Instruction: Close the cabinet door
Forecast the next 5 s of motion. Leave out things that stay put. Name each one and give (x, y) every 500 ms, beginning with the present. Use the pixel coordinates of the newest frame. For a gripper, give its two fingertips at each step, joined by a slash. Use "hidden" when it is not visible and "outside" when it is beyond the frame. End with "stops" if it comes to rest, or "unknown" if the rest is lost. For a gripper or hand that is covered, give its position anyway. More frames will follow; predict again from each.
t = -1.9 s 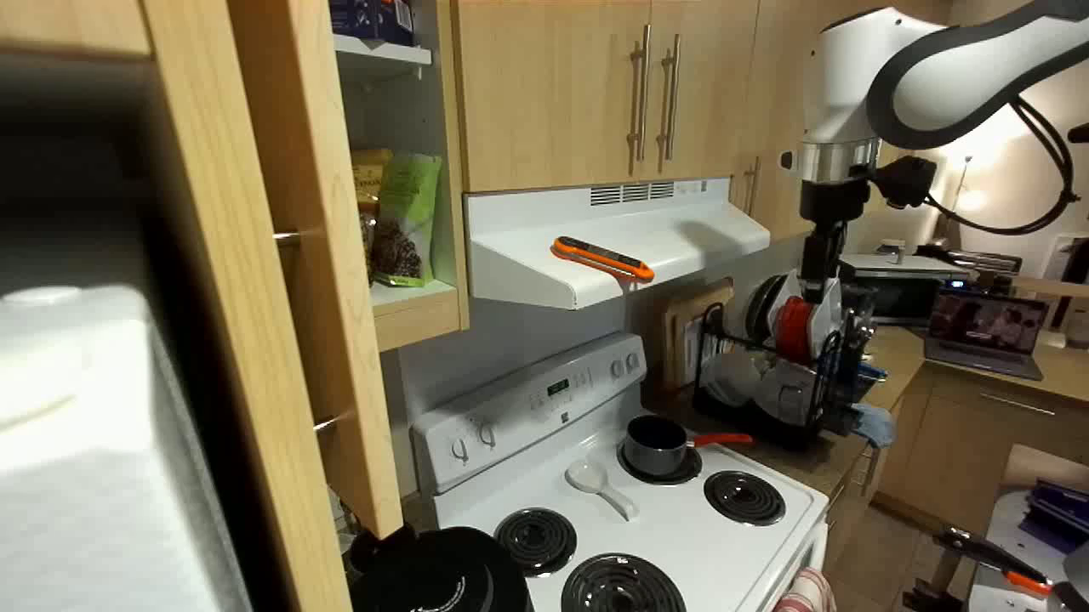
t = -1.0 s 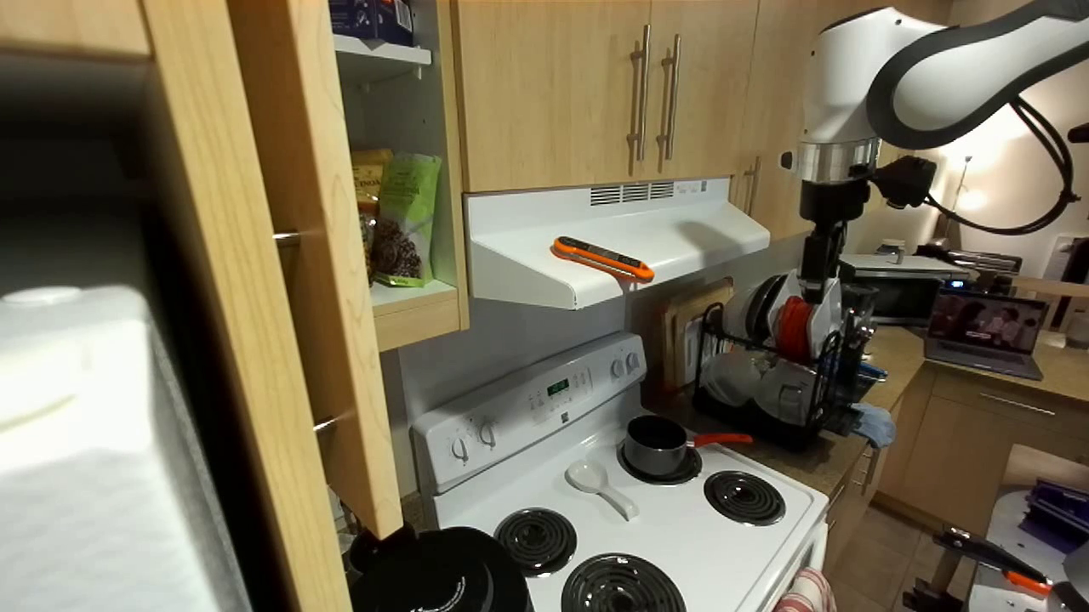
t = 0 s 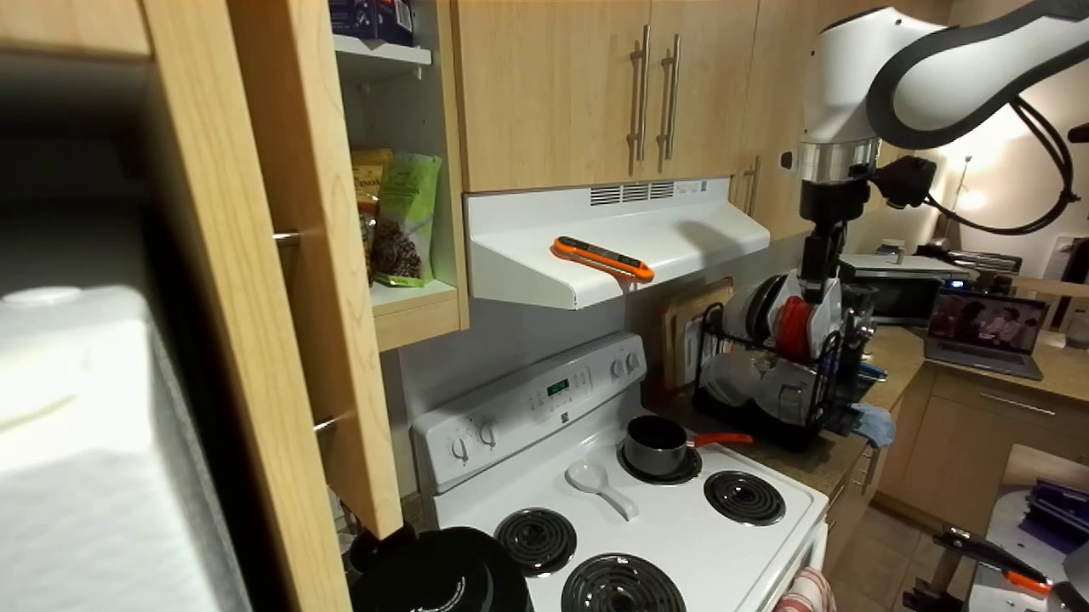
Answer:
gripper: (828, 277)/(813, 301) (828, 277)/(813, 301) (810, 283)/(802, 311) (775, 300)/(778, 334) (690, 290)/(691, 322) (643, 300)/(655, 333) (664, 316)/(694, 357) (677, 356)/(724, 411) (669, 434)/(735, 521) (614, 371)/(657, 435) (580, 303)/(617, 353)

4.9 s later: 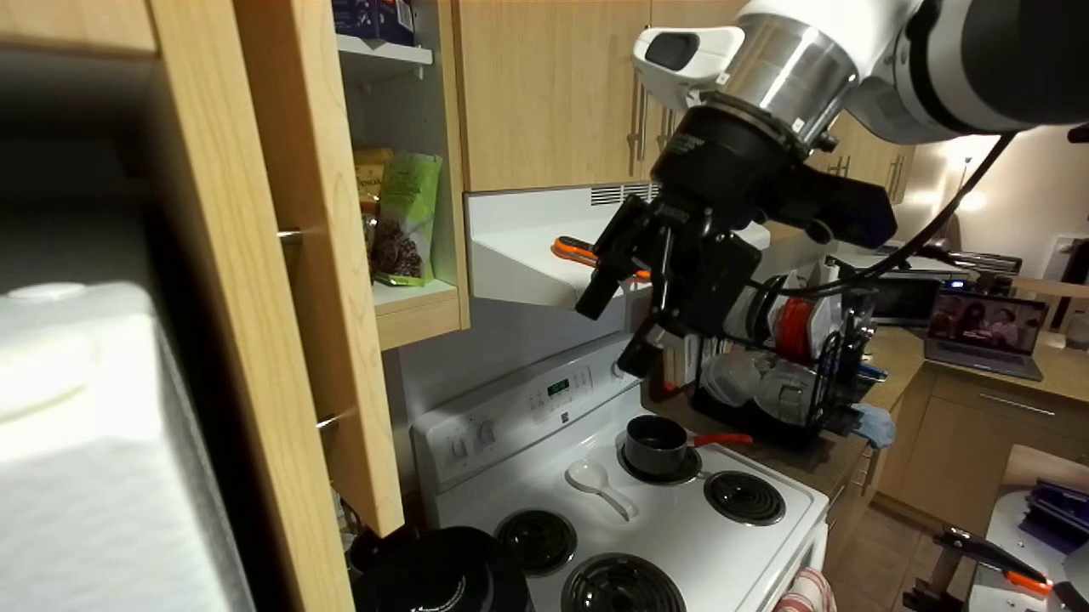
gripper: (587, 318)/(626, 370) (561, 268)/(598, 313) (536, 209)/(566, 236) (521, 151)/(541, 151) (514, 106)/(542, 71) stops

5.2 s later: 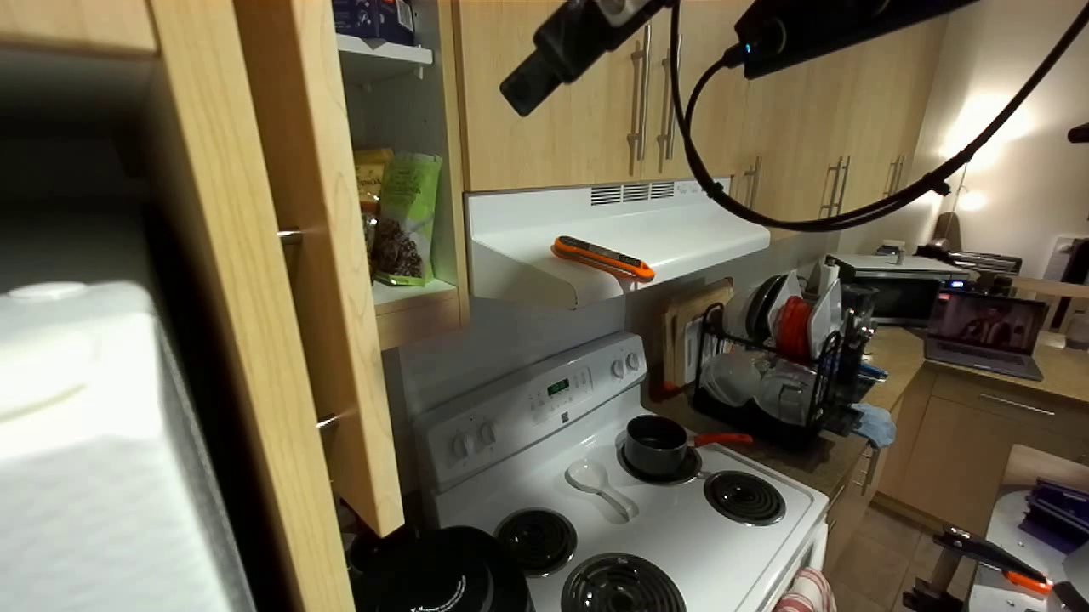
gripper: (513, 104)/(547, 65) (513, 104)/(547, 65) (513, 104)/(547, 65) (512, 104)/(547, 65) (471, 94)/(490, 55) (386, 80)/(383, 36) (334, 94)/(319, 57) (319, 96)/(310, 69) outside outside outside

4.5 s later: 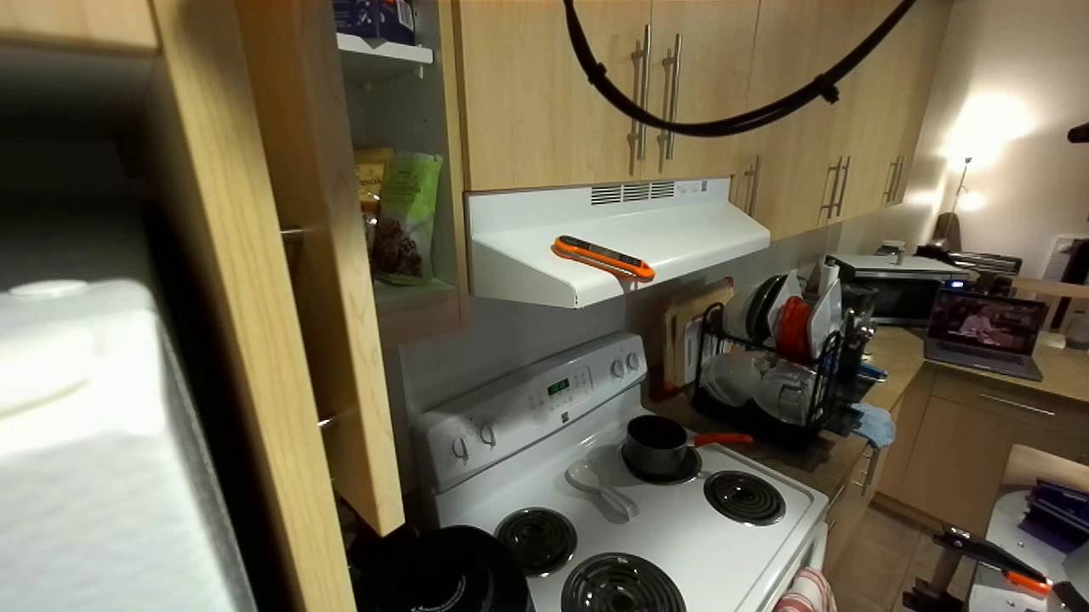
wooden cabinet door: (316, 229) (316, 229) (316, 229) (316, 229) (316, 229) (316, 229) (323, 228) (342, 220) (369, 208) (377, 202) (376, 202)
gripper: outside outside (364, 5)/outside outside outside (351, 5)/(263, 44) (357, 16)/(268, 62) (397, 10)/(311, 51) outside/(451, 9) outside outside

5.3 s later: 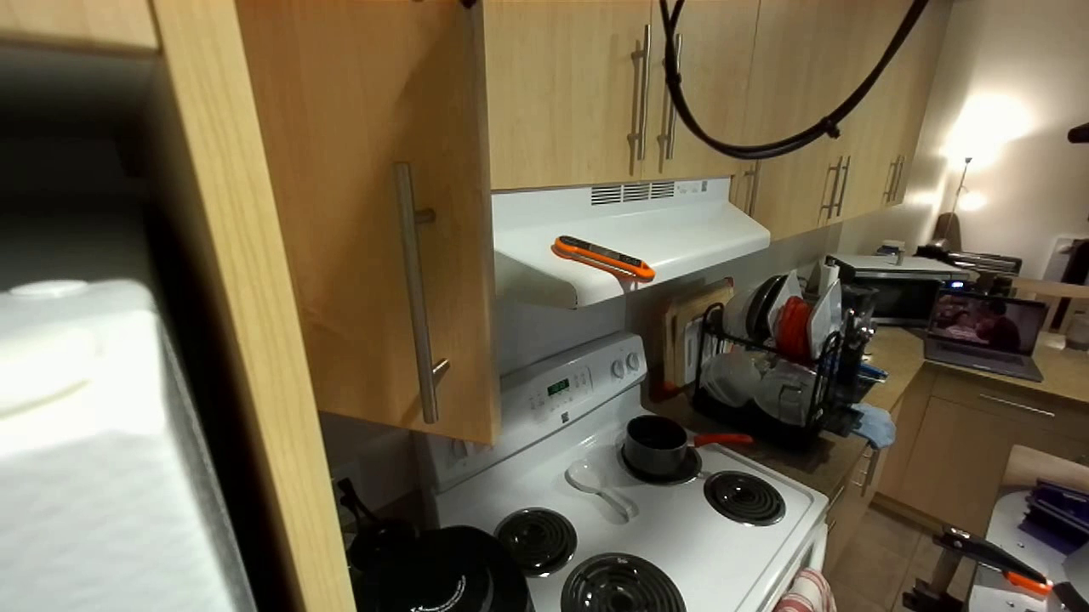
wooden cabinet door: (376, 202) (380, 197) (385, 193) (387, 187) (379, 180) (372, 173) (366, 172) stops
gripper: outside (412, 1)/(359, 4) (440, 20)/(400, 50) (498, 33)/(463, 75) (611, 31)/(575, 72) (611, 46)/(574, 66) (614, 97)/(578, 85) (680, 125)/(644, 107) (708, 117)/(671, 103) (718, 111)/(682, 100) (736, 89)/(705, 73)

